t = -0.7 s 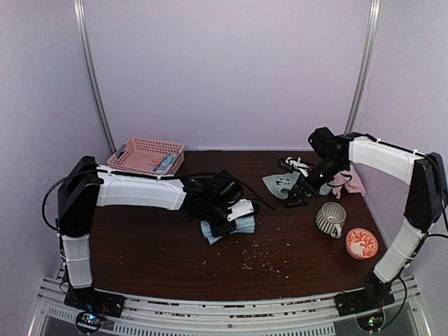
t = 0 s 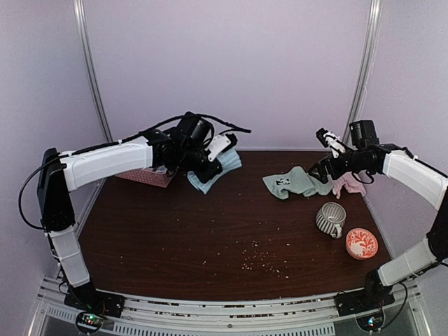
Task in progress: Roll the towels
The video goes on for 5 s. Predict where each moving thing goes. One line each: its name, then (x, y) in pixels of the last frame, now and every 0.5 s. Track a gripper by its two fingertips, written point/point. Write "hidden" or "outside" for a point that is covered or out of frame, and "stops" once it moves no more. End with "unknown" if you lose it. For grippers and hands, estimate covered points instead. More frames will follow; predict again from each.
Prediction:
light blue rolled towel: (214, 171) (183, 162) (152, 154) (147, 155) (150, 159) (154, 160) (157, 161) stops
robot's left gripper: (216, 167)/(219, 171) (165, 136)/(169, 138) (150, 143)/(154, 145) (142, 154)/(145, 155) (150, 164)/(154, 166) (157, 165)/(160, 166) (159, 166)/(164, 167) (157, 166)/(166, 167) (157, 168)/(167, 169) (157, 168)/(168, 168) (156, 165)/(167, 165)
robot's right gripper: (308, 172)/(326, 160) (307, 179)/(325, 168) (306, 180)/(324, 168) (306, 182)/(323, 171) (305, 185)/(322, 174) (304, 188)/(321, 177) stops

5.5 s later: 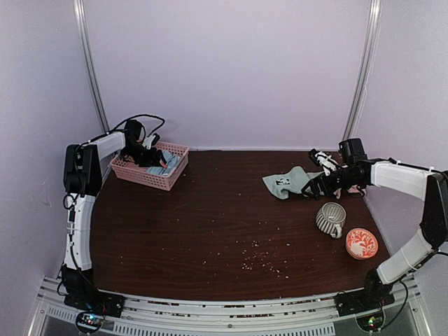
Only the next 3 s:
robot's left gripper: (156, 166)/(167, 165) (155, 167)/(166, 165) (152, 157)/(165, 156) (140, 153)/(152, 151) (151, 166)/(161, 163) (146, 163)/(159, 161) (123, 113)/(143, 112)
robot's right gripper: (302, 191)/(318, 180) (302, 192)/(318, 181) (302, 192)/(318, 181) (302, 192)/(318, 181) (302, 192)/(318, 181) (303, 181)/(320, 169) (321, 118)/(343, 114)

